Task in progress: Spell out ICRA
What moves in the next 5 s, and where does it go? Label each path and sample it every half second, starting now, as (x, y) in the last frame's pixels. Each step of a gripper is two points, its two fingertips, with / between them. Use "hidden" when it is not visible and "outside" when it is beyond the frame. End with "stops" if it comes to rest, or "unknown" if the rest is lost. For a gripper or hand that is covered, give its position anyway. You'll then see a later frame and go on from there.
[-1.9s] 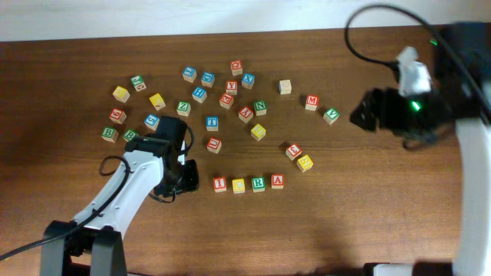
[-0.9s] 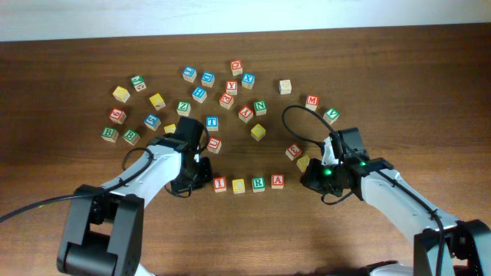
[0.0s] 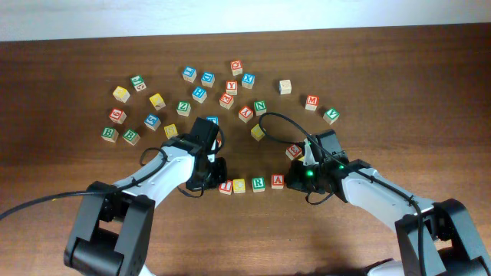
red letter I block: (226, 187) (226, 187) (226, 190) (228, 193) (229, 197) (230, 199) (231, 201) (231, 202) hidden hidden (231, 194)
red letter A block: (277, 181) (275, 182) (270, 184) (268, 186) stops
robot's left gripper: (218, 183)/(218, 183) (218, 183)/(218, 183) (218, 183)/(218, 183) (219, 183)/(219, 183) (227, 184)/(227, 184) (213, 192)/(213, 192) (221, 204)/(221, 204) (226, 220)/(226, 220) (231, 217)/(231, 217) (235, 208)/(235, 208) (216, 195)/(216, 195)
robot's right gripper: (286, 180)/(286, 180) (281, 177)/(281, 177) (280, 184)/(280, 184) (274, 183)/(274, 183) stops

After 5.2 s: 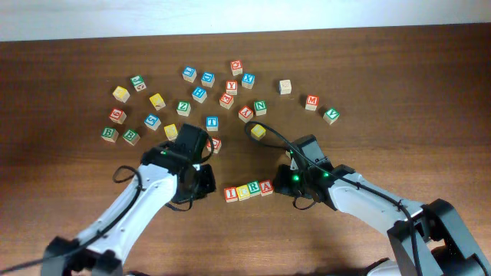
robot's left gripper: (203, 191)/(203, 191) (224, 198)/(224, 198) (217, 195)/(217, 195) (214, 196)/(214, 196) (172, 187)/(172, 187) (152, 191)/(152, 191) (152, 198)/(152, 198) (154, 194)/(155, 194) (155, 197)/(156, 197) (155, 197)/(156, 197) (166, 193)/(166, 193)
robot's right gripper: (275, 183)/(276, 184) (275, 184)/(275, 184) (269, 190)/(269, 190) (273, 189)/(273, 189) (279, 212)/(279, 212) (264, 205)/(265, 205) (262, 203)/(262, 203) (261, 202)/(262, 202) (262, 202)/(262, 202) (262, 200)/(262, 200) (273, 208)/(273, 208)

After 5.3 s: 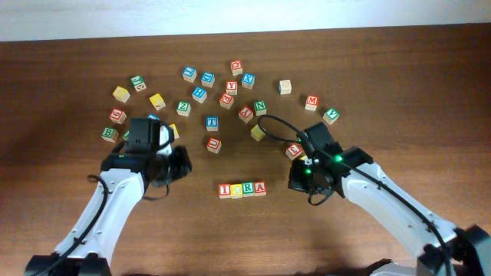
robot's left gripper: (187, 171)/(187, 171) (215, 163)/(215, 163) (224, 179)/(224, 179) (224, 179)/(224, 179) (224, 180)/(224, 180) (223, 179)/(223, 179) (199, 194)/(199, 194) (214, 193)/(214, 193) (216, 191)/(216, 191) (216, 189)/(216, 189) (210, 190)/(210, 190)
robot's right gripper: (297, 183)/(297, 183) (289, 185)/(289, 186) (288, 185)/(289, 185) (288, 185)/(289, 185) (288, 185)/(289, 185) (288, 185)/(289, 185) (278, 186)/(278, 186) (270, 188)/(270, 188) stops

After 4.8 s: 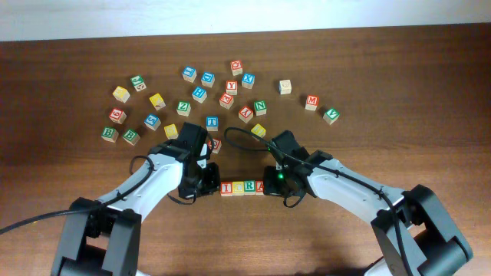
robot's left gripper: (214, 190)/(214, 190) (187, 184)/(187, 184) (157, 184)/(194, 171) (157, 184)/(194, 171) (157, 184)/(194, 171) (157, 184)/(194, 171) (157, 184)/(194, 171) (157, 184)/(194, 171) (156, 189)/(193, 177) (150, 187)/(186, 185) (147, 175)/(185, 179)
robot's right gripper: (270, 188)/(270, 188) (304, 190)/(307, 191) (324, 212)/(360, 217) (332, 181)/(368, 185) (335, 169)/(371, 163) (333, 168)/(373, 158) (347, 166)/(387, 164) stops

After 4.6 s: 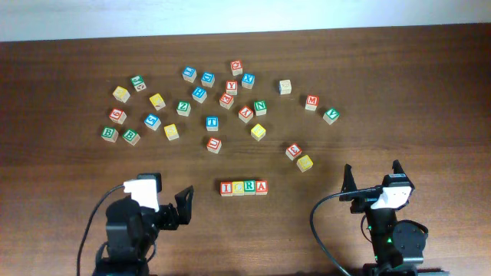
robot's left gripper: (151, 189)/(187, 189) (144, 169)/(182, 175) (139, 174)/(177, 176) (119, 177)/(160, 173) stops

